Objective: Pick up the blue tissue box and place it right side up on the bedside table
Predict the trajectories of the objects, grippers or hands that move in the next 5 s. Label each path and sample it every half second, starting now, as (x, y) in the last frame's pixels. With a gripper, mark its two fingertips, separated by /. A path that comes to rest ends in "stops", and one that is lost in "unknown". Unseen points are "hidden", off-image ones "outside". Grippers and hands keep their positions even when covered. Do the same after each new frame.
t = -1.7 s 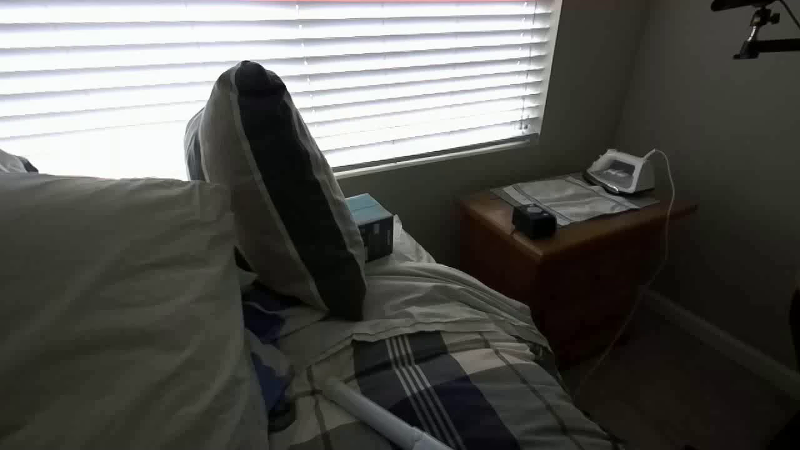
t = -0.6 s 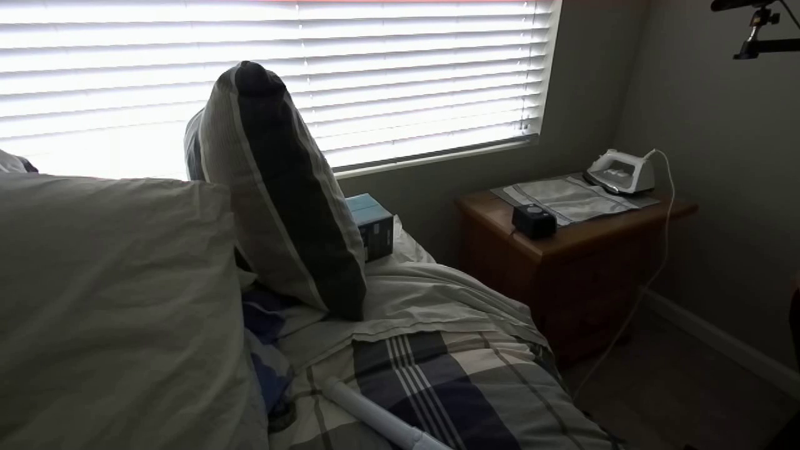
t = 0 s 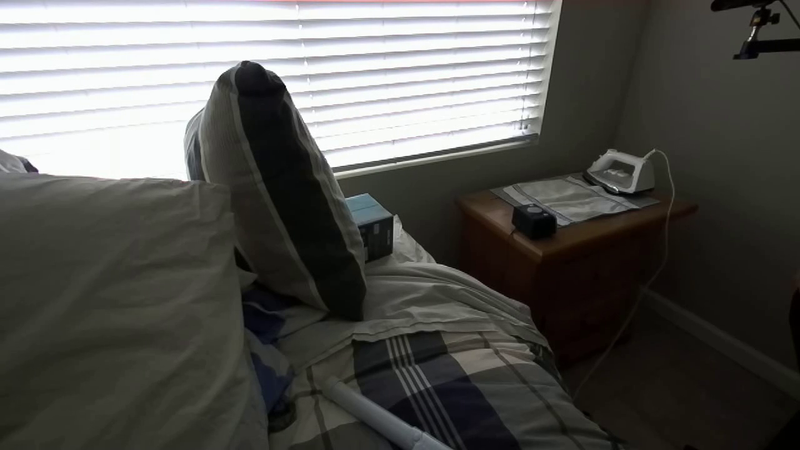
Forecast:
gripper: outside outside outside (507, 49)/(457, 53) (470, 82)/(425, 86) (465, 83)/(420, 86) (462, 88)/(417, 92) (429, 137)/(388, 139) (410, 168)/(374, 165) (401, 178)/(368, 173) (402, 180)/(368, 176)

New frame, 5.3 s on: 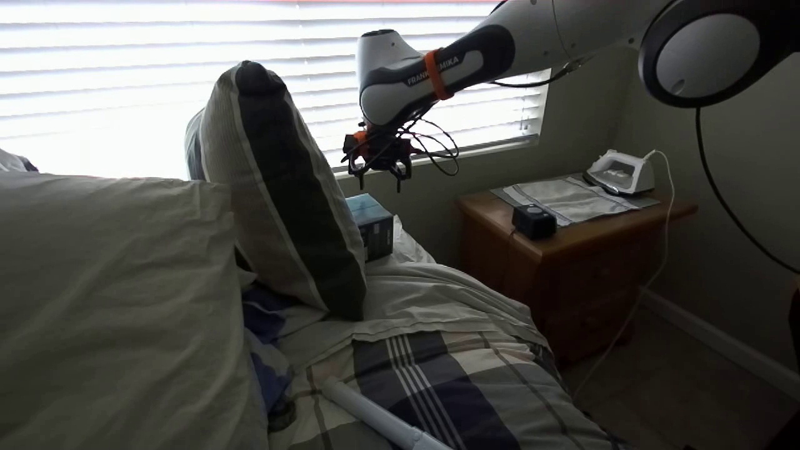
blue tissue box: (365, 228) (365, 228) (370, 230) (379, 230) (386, 234) stops
gripper: (397, 190)/(363, 187) (377, 201)/(346, 195) (379, 211)/(346, 205) (400, 197)/(364, 196) (420, 198)/(383, 203) (422, 199)/(385, 207) (398, 176)/(360, 174) (411, 165)/(371, 161) (409, 167)/(369, 163) (425, 180)/(387, 178) (432, 205)/(395, 203)

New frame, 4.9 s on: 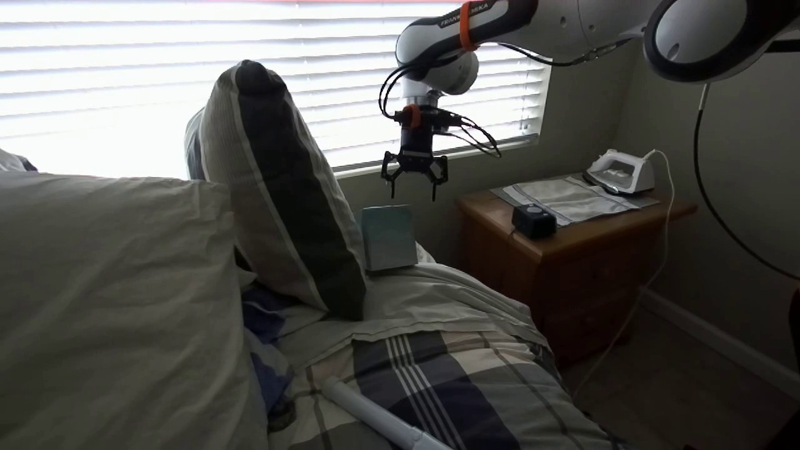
blue tissue box: (389, 239) (390, 239) (390, 239) (375, 190) (371, 147) (376, 142) (409, 130) (461, 127) (496, 144) (501, 158) (498, 171)
gripper: (433, 202)/(395, 200) (428, 221)/(394, 219) (415, 220)/(401, 219) (397, 186)/(395, 185) (398, 138)/(396, 137) (401, 133)/(399, 132) (423, 127)/(421, 127) (478, 124)/(476, 124) (507, 143)/(506, 142) (509, 152)/(508, 152) (509, 170)/(508, 169)

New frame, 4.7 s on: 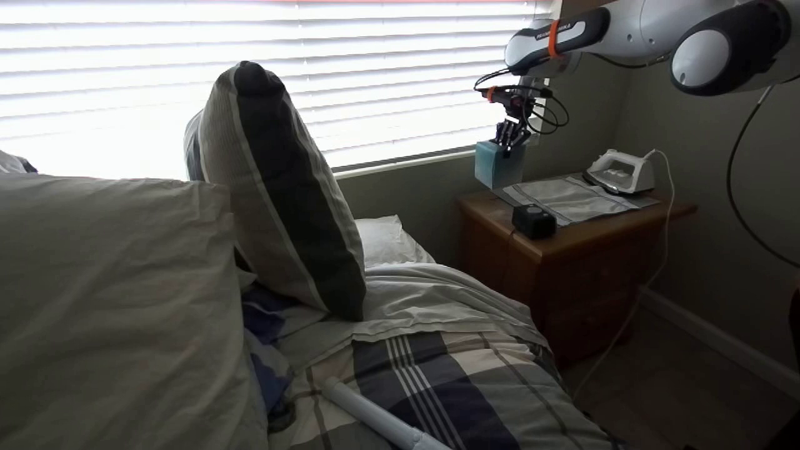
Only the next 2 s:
blue tissue box: (499, 164) (497, 177) (496, 188) stops
gripper: (507, 159)/(506, 158) (512, 177)/(509, 175) (510, 156)/(497, 150) (506, 117)/(478, 111) (491, 95)/(456, 92)

